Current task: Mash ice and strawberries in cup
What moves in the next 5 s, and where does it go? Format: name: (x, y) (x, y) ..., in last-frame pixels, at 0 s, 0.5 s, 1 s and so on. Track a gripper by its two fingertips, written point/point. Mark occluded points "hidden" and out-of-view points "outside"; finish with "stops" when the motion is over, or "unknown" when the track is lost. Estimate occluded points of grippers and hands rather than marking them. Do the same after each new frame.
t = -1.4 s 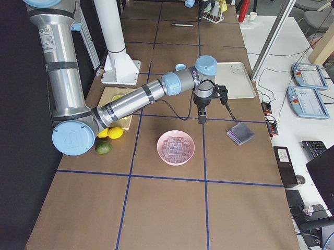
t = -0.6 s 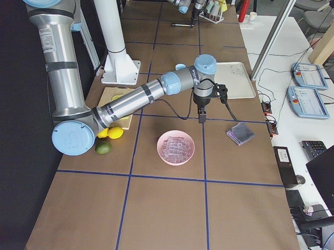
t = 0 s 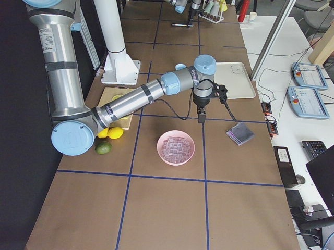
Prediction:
metal muddler with black tip: (183, 24) (184, 25) (186, 25) (188, 29) (188, 37) (186, 43) (183, 49) stops
robot's left gripper: (187, 24)/(187, 28) (187, 26)/(187, 28) (189, 26)/(189, 27) (194, 29)/(194, 30) (195, 39)/(193, 40) (192, 50)/(190, 51) (186, 48)/(183, 49) (186, 46)/(182, 48) (186, 49)/(182, 50) (185, 53)/(182, 55) (185, 46)/(182, 48)

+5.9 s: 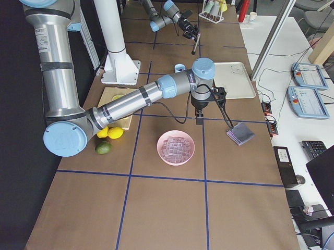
metal muddler with black tip: (196, 44) (198, 29) (191, 20) (182, 18) (178, 21) (178, 25) stops
robot's left gripper: (200, 39)/(197, 41) (207, 26)/(205, 28) (195, 18)/(194, 20) (186, 16)/(186, 18) (183, 21)/(182, 23) (183, 23)/(183, 26) (186, 16)/(185, 23) outside/(185, 4) outside/(183, 3) outside/(181, 2) outside
robot's right gripper: (198, 108)/(198, 123) (195, 114)/(196, 129) (192, 119)/(193, 135) (191, 120)/(192, 137) (191, 121)/(192, 137) (191, 121)/(191, 137) (193, 120)/(193, 137) (191, 128)/(193, 145) (190, 131)/(192, 149) (191, 129)/(192, 148) (188, 135)/(189, 153)

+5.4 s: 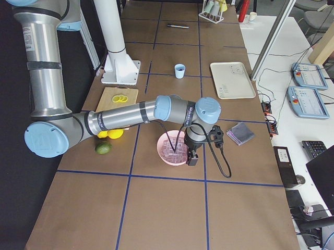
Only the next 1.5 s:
robot's right gripper: (186, 144)/(188, 162) (185, 144)/(187, 162) (184, 139)/(186, 157) (180, 137)/(182, 155)

